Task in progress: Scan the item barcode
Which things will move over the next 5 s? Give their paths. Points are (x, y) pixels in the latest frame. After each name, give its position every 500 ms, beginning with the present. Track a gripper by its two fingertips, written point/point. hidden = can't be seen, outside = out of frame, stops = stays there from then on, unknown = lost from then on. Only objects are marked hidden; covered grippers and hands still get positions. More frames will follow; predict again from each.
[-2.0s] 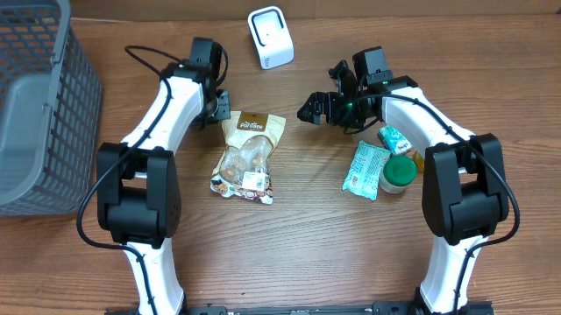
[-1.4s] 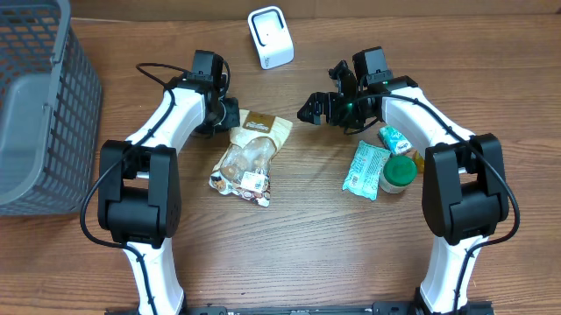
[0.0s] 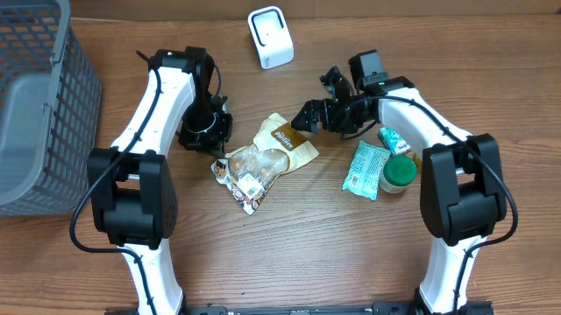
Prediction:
tan and clear snack pouch: (265, 161) (266, 161) (263, 164) (259, 168) (256, 171) (253, 175) (247, 177) (245, 177) (247, 173) (254, 150) (254, 101)
robot's left gripper: (220, 157)/(222, 157) (218, 175)/(220, 175) (219, 173)/(220, 173) (218, 173)/(220, 173) (218, 173)/(220, 173) (218, 173)/(220, 172) (218, 173)/(220, 172) (218, 172)/(220, 172) (222, 167)/(222, 167) (174, 101)/(178, 99) (127, 99)/(167, 88)
robot's right gripper: (293, 126)/(320, 126) (274, 142)/(303, 136) (271, 152)/(296, 147) (271, 155)/(292, 155) (270, 158)/(291, 160) (266, 165)/(284, 167) (256, 168)/(270, 170) (251, 170)/(259, 171) (260, 166)/(261, 166) (269, 147)/(269, 147) (270, 89)/(270, 89)

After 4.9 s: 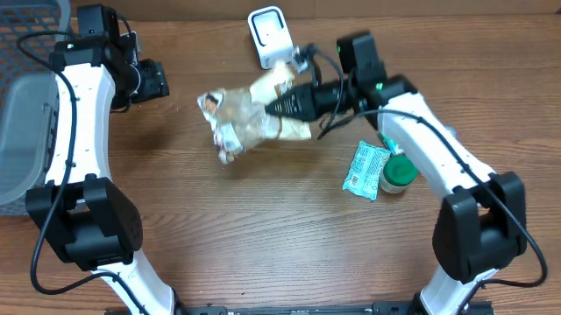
tan and clear snack pouch: (252, 112) (261, 56) (259, 44) (257, 33) (256, 24) (257, 23) (261, 32) (281, 84) (301, 136) (315, 161) (316, 165)
robot's left gripper: (136, 98)/(166, 89) (119, 101)/(162, 90) stops
robot's right gripper: (270, 106)/(270, 106) (276, 59)/(276, 59) (261, 18)/(261, 18) (266, 21)/(266, 21) (264, 41)/(264, 41) (263, 42)/(263, 42) (262, 37)/(262, 37) (271, 30)/(271, 30) (309, 137)/(309, 137) (320, 158)/(337, 148) (324, 124)/(364, 112)

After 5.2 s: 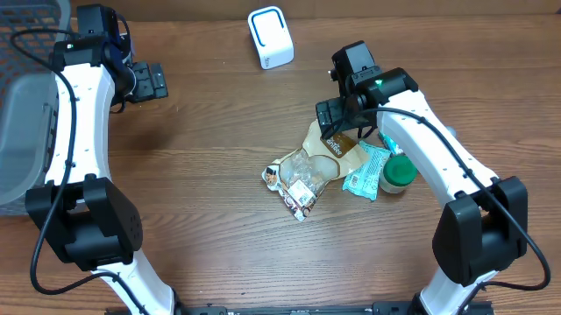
robot's right gripper: (326, 124)/(367, 114) (326, 123)/(367, 114) (326, 123)/(367, 114) (339, 111)/(384, 103) (411, 111)/(470, 108) (465, 218)/(533, 210) (469, 290)/(535, 280) (438, 217)/(497, 208) (417, 171)/(471, 162) (399, 172)/(447, 164) (386, 180)/(430, 174)

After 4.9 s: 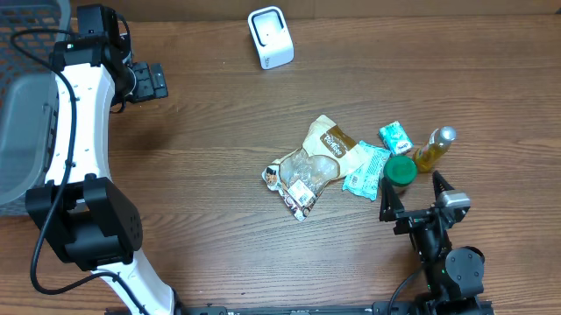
robot's left gripper: (118, 101)/(161, 91) (118, 101)/(161, 91) (118, 101)/(161, 91) (118, 101)/(161, 91) (116, 99)/(160, 89) (59, 133)/(124, 118) (86, 177)/(147, 165) (65, 152)/(140, 154) (95, 176)/(167, 186) (131, 169)/(185, 173) (151, 184)/(197, 184)

